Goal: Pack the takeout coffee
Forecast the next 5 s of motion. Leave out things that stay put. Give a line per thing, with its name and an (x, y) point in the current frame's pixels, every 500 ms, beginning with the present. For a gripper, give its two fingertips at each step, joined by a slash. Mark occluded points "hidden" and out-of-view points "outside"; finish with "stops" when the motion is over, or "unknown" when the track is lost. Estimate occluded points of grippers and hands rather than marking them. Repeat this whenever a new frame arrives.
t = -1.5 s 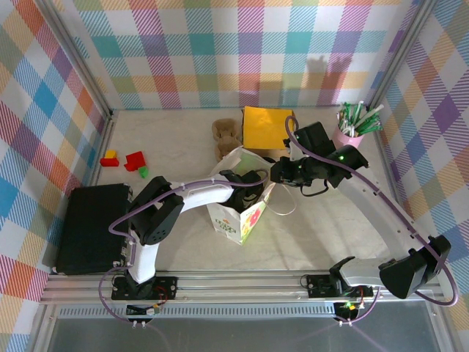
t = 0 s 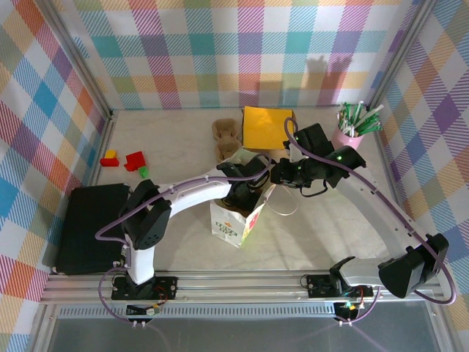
white printed paper bag: (243, 198) (243, 200) (243, 202) (244, 201) (244, 201) (253, 203) (262, 211) (263, 213) (263, 209) (264, 206) (264, 205)
brown pulp cup carrier: (240, 203) hidden hidden (245, 206) (245, 205) (251, 203) (259, 209) (257, 216) (259, 213) stops
robot's left gripper: (246, 204)/(246, 204) (248, 209)/(248, 209) (248, 211)/(248, 211) (252, 199)/(252, 199) (252, 183)/(253, 183) (214, 154)/(214, 154) (193, 159)/(194, 159) (201, 163)/(201, 163) (205, 166)/(211, 167) (219, 181)/(229, 179) (233, 188)/(241, 187)
robot's right gripper: (271, 179)/(275, 180) (271, 179)/(275, 179) (271, 177)/(275, 178) (272, 175)/(277, 176) (272, 174)/(276, 175) (268, 171)/(271, 171) (271, 174)/(273, 173) (264, 168)/(265, 168) (256, 157)/(266, 161) (269, 153)/(289, 156) (293, 153)/(314, 155)

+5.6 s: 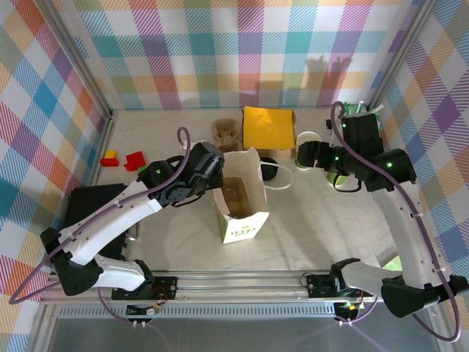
white printed paper bag: (240, 195) (230, 189) stops
green coffee cup with black lid: (338, 173) (338, 173) (338, 173) (338, 173) (338, 173) (338, 173) (339, 174) (338, 175) (314, 188) (300, 195) (297, 197)
robot's left gripper: (214, 173)/(214, 173) (208, 166)/(209, 166) (214, 163)/(214, 163) (210, 164)/(217, 163) (202, 164)/(210, 163) (201, 165)/(208, 164) stops
robot's right gripper: (302, 153)/(324, 157) (323, 160)/(346, 168) (340, 158)/(364, 170) (336, 160)/(358, 171) (336, 157)/(356, 167) (335, 160)/(355, 168) (337, 161)/(357, 169) (334, 162)/(352, 168) (309, 176)/(327, 179) (290, 186)/(312, 186) (290, 187)/(314, 188)

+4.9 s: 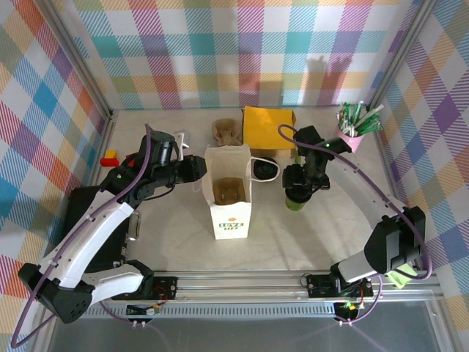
green coffee cup with black lid: (298, 197) (297, 197) (297, 198) (296, 199) (295, 198) (295, 198) (296, 199) (298, 194) (304, 170) (306, 151) (289, 136)
robot's left gripper: (199, 166)/(205, 165) (199, 166)/(204, 165) (199, 166)/(204, 165) (199, 166)/(204, 165) (199, 166)/(204, 166) (199, 167)/(204, 166) (199, 167)/(204, 166) (202, 168)/(207, 167) (200, 167)/(209, 166) (205, 198)/(212, 198) (214, 200)/(221, 200)
robot's right gripper: (290, 185)/(314, 186) (288, 189)/(310, 190) (288, 189)/(310, 190) (286, 190)/(308, 190) (286, 191)/(309, 191) (287, 192)/(308, 191) (288, 193)/(309, 192) (292, 192)/(311, 191) (301, 164)/(321, 163) (305, 148)/(326, 148) (289, 127)/(311, 127)

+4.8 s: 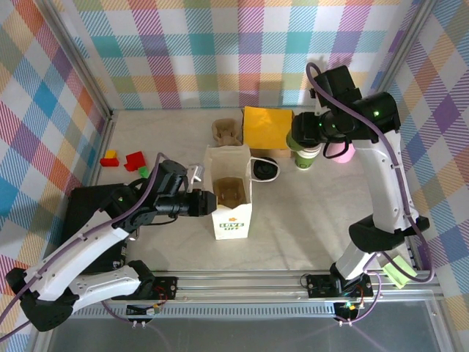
white printed paper bag: (229, 191) (239, 188) (245, 188) (251, 188) stops
brown pulp cup carrier: (229, 198) (238, 195) (243, 194) (249, 194) (251, 194) hidden hidden hidden hidden hidden hidden
green coffee cup with black lid: (300, 137) (273, 135) (265, 151) (258, 166) (253, 176) (254, 182) (254, 186) (255, 187) (254, 188) (254, 191) (255, 193)
robot's left gripper: (209, 203)/(217, 203) (220, 196)/(226, 197) (228, 192)/(235, 192) (236, 190)/(246, 190) (220, 186)/(231, 187) (234, 196)/(241, 197) (234, 192)/(241, 194) (223, 190)/(231, 192) stops
robot's right gripper: (299, 131)/(321, 132) (273, 131)/(294, 130) (252, 147)/(273, 144) (250, 163)/(270, 159) (247, 170)/(267, 166) (246, 176)/(266, 173) (247, 181)/(267, 178) (246, 182)/(265, 179) (245, 184)/(264, 180) (247, 190)/(265, 185) (247, 192)/(265, 188)

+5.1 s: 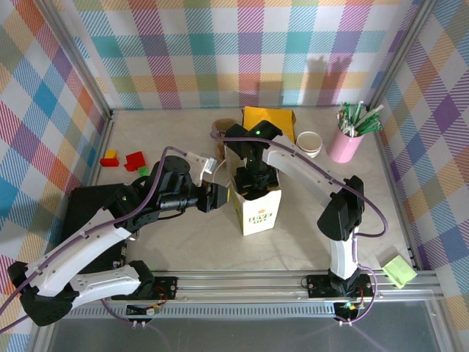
green coffee cup with black lid: (255, 194) (256, 195) (256, 197) (258, 199) (259, 200) (259, 201) (259, 202) (259, 203) (260, 204) stops
robot's left gripper: (221, 188)/(228, 191) (220, 188)/(228, 190) (220, 187)/(228, 190) (220, 188)/(228, 191) (222, 188)/(230, 190) (224, 187)/(232, 189) (218, 178)/(230, 179) (221, 166)/(234, 165) (229, 161)/(233, 160) stops
robot's right gripper: (247, 192)/(265, 188) (247, 194)/(265, 190) (247, 197)/(265, 193) (248, 199)/(266, 195) (250, 201)/(268, 197) (251, 201)/(269, 197) (250, 201)/(268, 197) (250, 201)/(268, 197) (252, 204)/(270, 200) (252, 207)/(270, 203) (251, 208)/(269, 205)

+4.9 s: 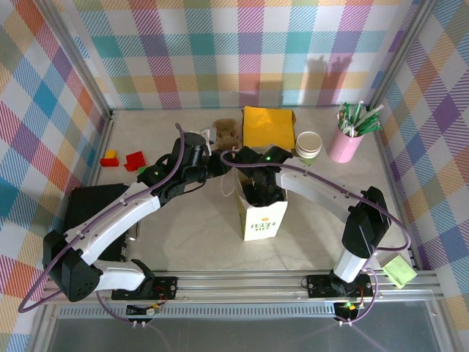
robot's right gripper: (251, 208)/(269, 205) (251, 210)/(269, 207) (251, 210)/(269, 207) (251, 210)/(269, 208) (251, 211)/(269, 208) (251, 211)/(269, 208) (251, 211)/(269, 208) (249, 209)/(270, 206) (246, 203)/(271, 199) (245, 198)/(271, 193) (243, 193)/(270, 188)

